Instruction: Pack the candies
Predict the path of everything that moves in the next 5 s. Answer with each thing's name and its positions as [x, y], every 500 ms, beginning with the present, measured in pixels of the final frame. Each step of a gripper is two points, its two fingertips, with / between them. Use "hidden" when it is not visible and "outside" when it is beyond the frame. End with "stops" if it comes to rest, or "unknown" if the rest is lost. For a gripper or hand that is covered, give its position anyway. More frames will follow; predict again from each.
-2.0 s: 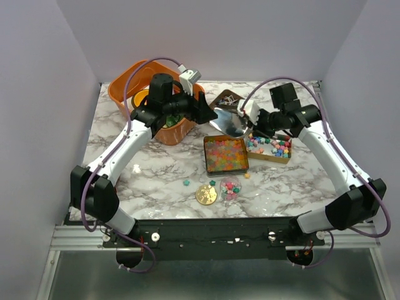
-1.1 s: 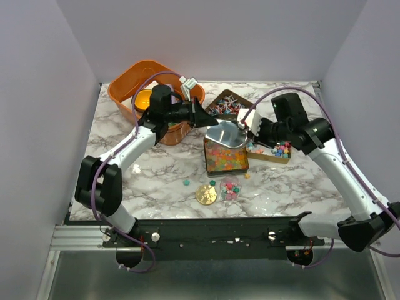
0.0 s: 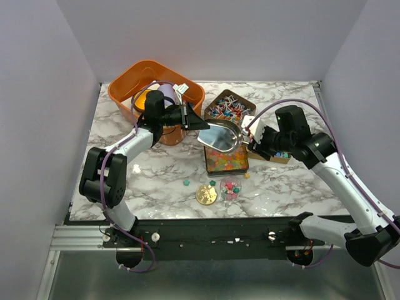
metal scoop: [223, 136] [221, 136] [225, 135] [238, 144] [243, 136] [246, 141] [242, 147] [235, 152] [232, 159] [231, 164] [230, 164]
robot's left gripper: [210, 125]/[210, 125] [208, 125]/[208, 125] [191, 118]/[196, 116] [166, 120]/[175, 120] [168, 139]/[176, 140] [172, 144]/[180, 145] [176, 155]/[182, 155] [191, 167]/[191, 167] [207, 172]/[207, 172] stops
robot's right gripper: [252, 150]/[256, 138] [249, 148]/[251, 142] [251, 138]/[251, 135] [271, 138]/[271, 135] [270, 121]/[269, 118] [268, 128]/[267, 125] [264, 133]/[263, 131] [259, 135]/[258, 133] [255, 147]/[254, 145] [256, 158]/[255, 156] [257, 162]/[256, 160]

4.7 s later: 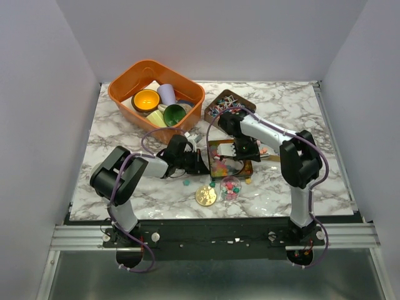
metal scoop: [231, 164] [229, 163] [228, 162] [227, 158] [228, 156] [230, 154] [237, 157] [246, 169] [253, 175] stops
robot's left gripper: [210, 172]/[210, 172] [208, 165]/[208, 165] [201, 158]/[202, 159] [197, 155]/[198, 155] [198, 152]/[199, 152] [195, 152]/[198, 154] [187, 146]/[192, 149] [177, 153]/[189, 162] [169, 152]/[182, 160] stops
robot's right gripper: [257, 161]/[256, 159] [257, 163]/[257, 161] [255, 164]/[255, 161] [256, 164]/[256, 162] [259, 164]/[259, 162] [259, 164]/[260, 162] [262, 159]/[262, 157] [278, 178]/[277, 176] [288, 179]/[287, 176] [288, 170]/[288, 167] [286, 169]/[286, 166]

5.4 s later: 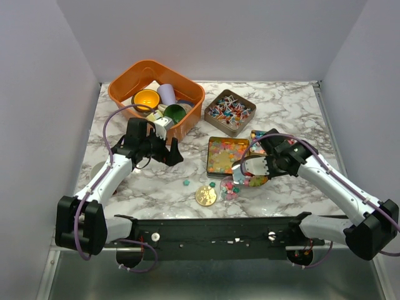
metal scoop: [252, 172] [251, 172] [251, 172] [251, 171] [245, 165] [235, 156] [226, 147] [217, 136] [252, 117] [261, 114] [267, 113]
square tin of gummy candies: [228, 157] [228, 157] [228, 157] [228, 157] [228, 157] [228, 157] [228, 157] [228, 157] [228, 157] [230, 157] [241, 157]
rectangular tin of star candies: [272, 146] [272, 146] [272, 146] [272, 146] [272, 146] [272, 146] [272, 146] [272, 146] [272, 146] [273, 146] [281, 144]
robot's left gripper: [169, 151]/[183, 158] [170, 150]/[184, 157] [172, 149]/[185, 156] [173, 148]/[186, 154] [174, 147]/[187, 153] [176, 143]/[189, 150] [195, 131]/[199, 133] [202, 130]/[206, 133] [194, 133]/[196, 134] [200, 163]/[200, 163] [219, 153]/[219, 153]
robot's right gripper: [285, 167]/[285, 164] [285, 166]/[284, 163] [284, 166]/[283, 163] [286, 164]/[285, 161] [287, 163]/[286, 160] [287, 158]/[286, 156] [262, 150]/[262, 147] [249, 139]/[249, 136] [278, 132]/[280, 130] [287, 130]/[289, 128] [294, 133]/[296, 131]

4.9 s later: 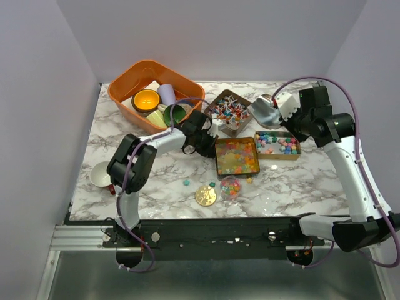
metal scoop: [266, 112] [269, 116] [273, 116] [275, 115] [276, 115] [277, 114] [276, 112] [275, 112] [273, 114] [269, 117] [262, 117]
square tin of gummy candies: [237, 157] [258, 156] [264, 156] [267, 156] [267, 156] [267, 156] [267, 156] [268, 159] [269, 160] stops
square tin of lollipops: [230, 112] [230, 112] [230, 112] [230, 112] [230, 112] [229, 114] [228, 123] [225, 131] [221, 137] [218, 141] [221, 140]
rectangular tin of star candies: [277, 145] [297, 142] [302, 141] [304, 141] stops
robot's left gripper: [215, 157]/[215, 157] [235, 150]/[235, 150] [240, 146]/[246, 151] [236, 109]/[245, 119] [234, 121]/[240, 128] [234, 129]/[235, 131] [224, 139]/[225, 141] [217, 150]/[217, 151] [212, 152]/[213, 153] [203, 160]/[203, 161] [211, 162]/[211, 162]
robot's right gripper: [293, 132]/[295, 130] [295, 135]/[297, 133] [297, 135]/[299, 133] [298, 135]/[300, 133] [302, 135]/[304, 133] [301, 135]/[303, 133] [301, 133]/[303, 131] [300, 131]/[302, 129] [300, 133]/[302, 131] [294, 138]/[296, 136] [286, 127]/[287, 125]

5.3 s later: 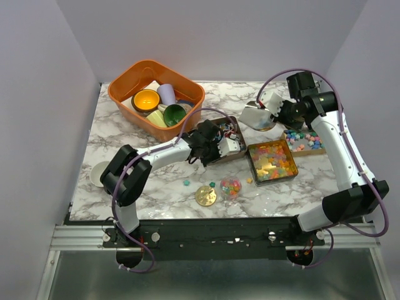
metal scoop: [258, 116] [259, 112] [256, 114] [245, 121] [240, 126] [237, 134] [232, 141] [228, 144] [221, 147] [217, 149] [216, 149]
square tin of lollipops: [223, 140] [227, 144] [227, 146] [226, 146] [226, 146] [226, 146] [226, 146] [226, 145] [221, 144] [217, 146] [216, 146]
robot's left gripper: [215, 162]/[215, 162] [217, 164]/[218, 164] [218, 148]/[221, 161] [188, 153]/[200, 162] [194, 162]/[205, 166] [201, 163]/[210, 166] [206, 162]/[214, 164] [207, 161]/[215, 163] [204, 159]/[213, 162] [187, 143]/[197, 146] [182, 145]/[191, 148]
robot's right gripper: [288, 126]/[289, 123] [288, 119]/[289, 116] [286, 116]/[286, 113] [272, 110]/[271, 107] [261, 102]/[259, 100] [255, 113]/[253, 112] [252, 122]/[250, 120] [249, 132]/[248, 129] [246, 140]/[245, 138] [242, 148]/[242, 146] [242, 149]/[242, 147]

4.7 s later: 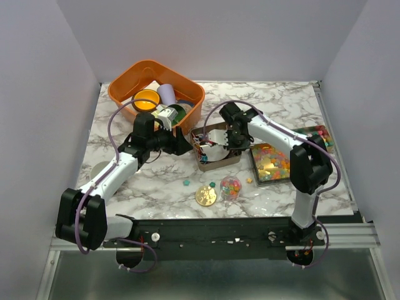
metal scoop: [216, 150] [216, 148] [217, 146] [219, 137] [229, 144] [242, 162] [249, 171] [250, 168] [250, 167] [252, 162] [269, 130]
robot's left gripper: [183, 143]/[193, 147] [181, 142]/[191, 146] [181, 141]/[191, 145] [179, 137]/[189, 142] [175, 131]/[187, 136] [170, 131]/[183, 136] [166, 131]/[179, 136] [165, 131]/[178, 135] [166, 131]/[179, 135] [166, 132]/[179, 135] [169, 134]/[181, 137]
robot's right gripper: [242, 149]/[242, 147] [242, 149]/[242, 147] [245, 151]/[246, 149] [248, 147]/[248, 145] [261, 150]/[261, 147] [279, 166]/[278, 163] [282, 163]/[282, 161] [283, 156]/[282, 154] [281, 153]/[280, 151] [284, 150]/[283, 147] [294, 138]/[295, 135]

